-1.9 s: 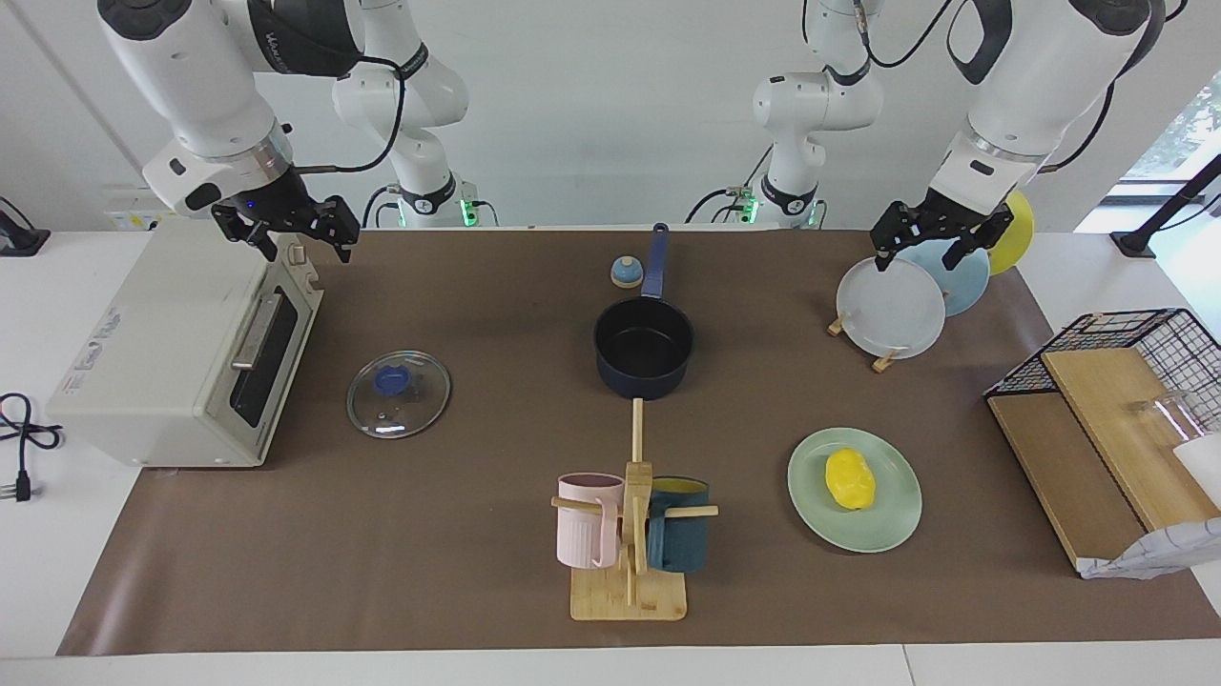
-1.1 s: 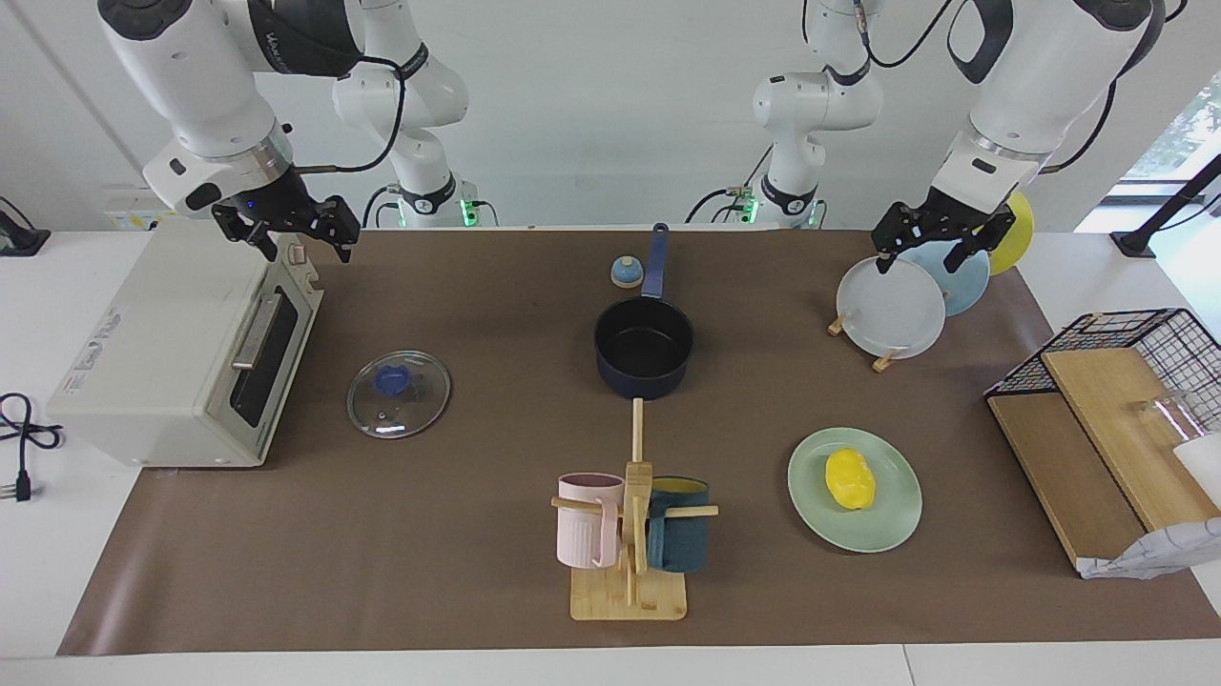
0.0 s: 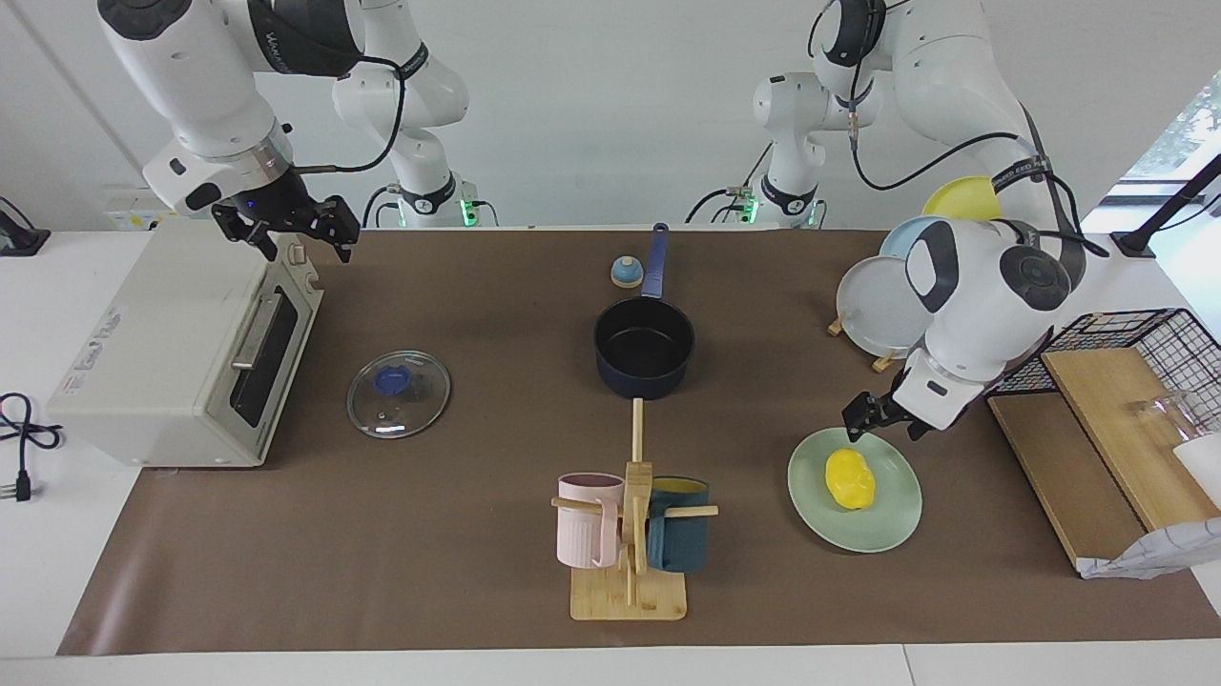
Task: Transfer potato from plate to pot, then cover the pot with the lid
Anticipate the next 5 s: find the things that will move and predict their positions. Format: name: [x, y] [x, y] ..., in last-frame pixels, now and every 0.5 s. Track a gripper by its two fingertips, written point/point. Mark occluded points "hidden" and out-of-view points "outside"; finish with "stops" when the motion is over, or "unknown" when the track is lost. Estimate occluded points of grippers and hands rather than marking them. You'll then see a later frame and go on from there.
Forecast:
yellow potato: [849, 478] [849, 478] [853, 481] [858, 484] [857, 461] [799, 340] [715, 332] [657, 327] [648, 337] stops
robot's left gripper: [856, 437]/[912, 435] [840, 477]/[896, 476] [834, 483]/[889, 482] [837, 484]/[880, 484] [845, 470]/[884, 470] [772, 338]/[812, 335] [655, 321]/[691, 320] [633, 331]/[668, 331] [627, 344]/[661, 344] stops
robot's right gripper: [275, 257]/[343, 259] [275, 257]/[343, 259] [275, 257]/[343, 259] [275, 257]/[343, 259] [275, 257]/[343, 259] [275, 257]/[343, 259] [284, 282]/[353, 282] [335, 364]/[395, 356] [360, 392]/[414, 383] [365, 388]/[418, 379] [370, 389]/[415, 380]

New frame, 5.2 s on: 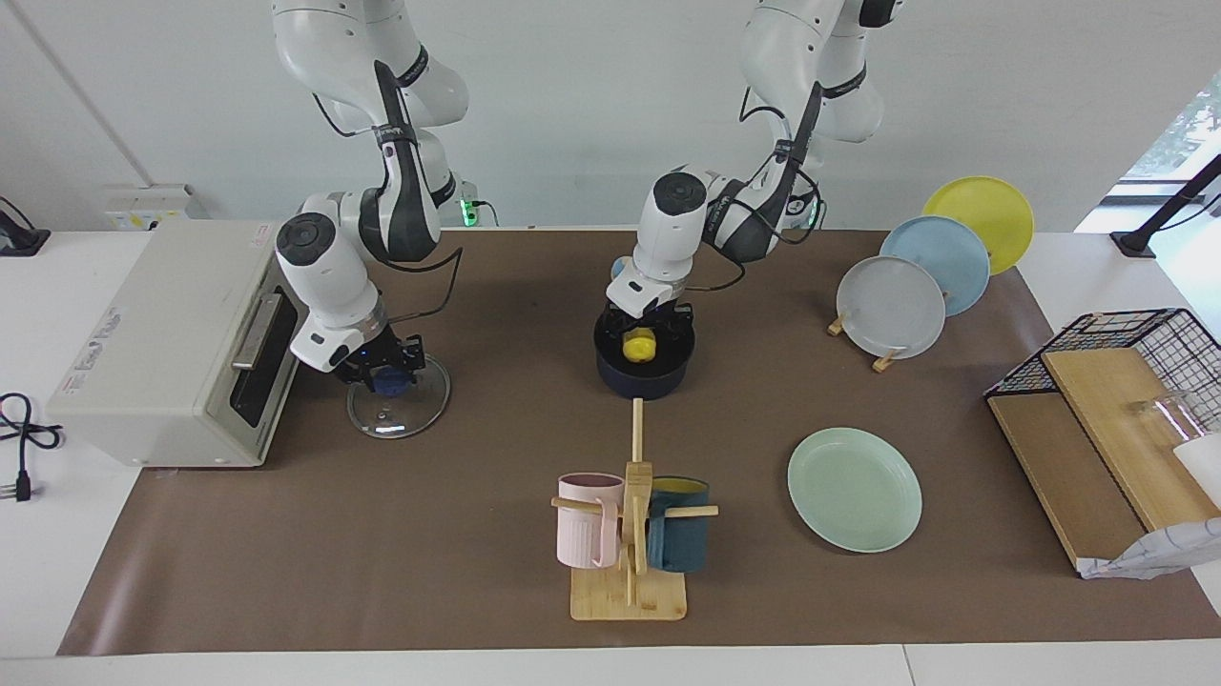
glass lid with blue knob: [399, 393] [401, 390] [424, 376] [494, 350] [587, 323] [634, 323] [646, 331] stops
robot's left gripper: [617, 345]/[661, 346] [619, 344]/[667, 345] [684, 315]/[740, 315] [824, 285]/[885, 287] [882, 263]/[948, 264] [885, 248]/[950, 248] [907, 246]/[974, 245] [889, 256]/[954, 256] stops
robot's right gripper: [372, 389]/[414, 381] [377, 389]/[413, 381] [391, 374]/[431, 364] [463, 344]/[504, 337] [573, 306]/[613, 301] [616, 313]/[653, 310] [631, 320]/[668, 317] stops

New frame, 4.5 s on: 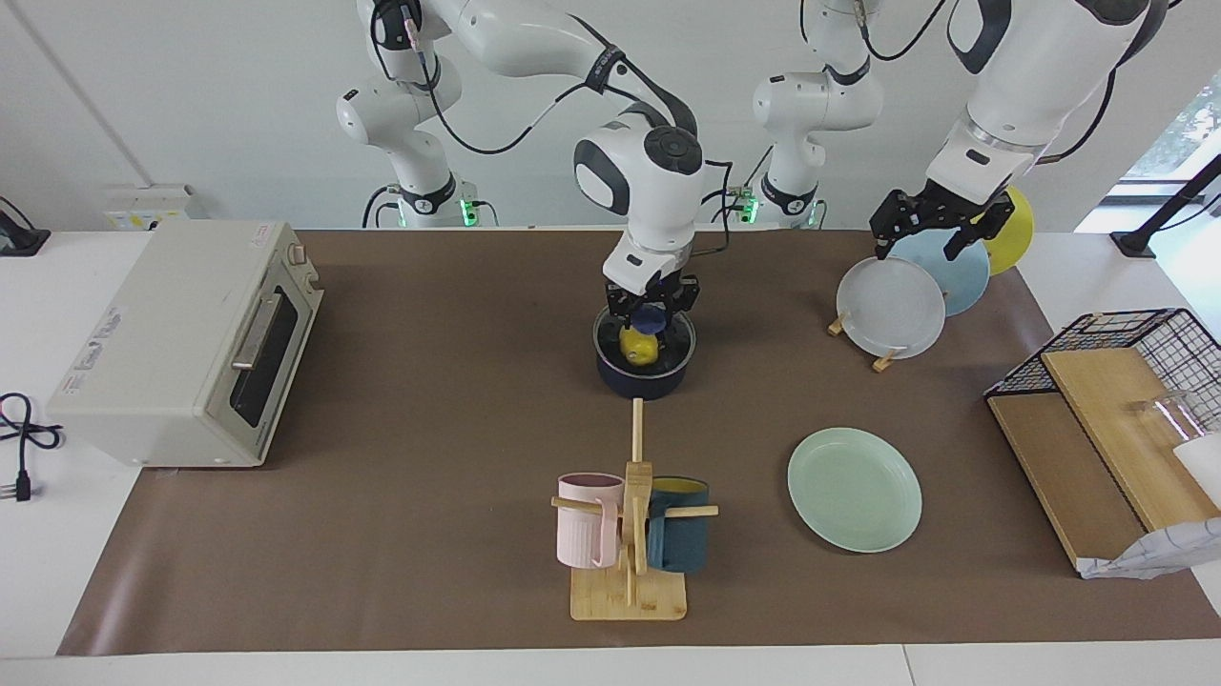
robot's right gripper: [628, 328]/[664, 326] [628, 328]/[664, 326] [628, 329]/[664, 326] [613, 330]/[666, 327] [575, 325]/[631, 324] [437, 310]/[501, 308] [360, 274]/[428, 270] [318, 253]/[387, 252] [305, 260]/[375, 260] [293, 260]/[363, 262] [275, 263]/[343, 267]

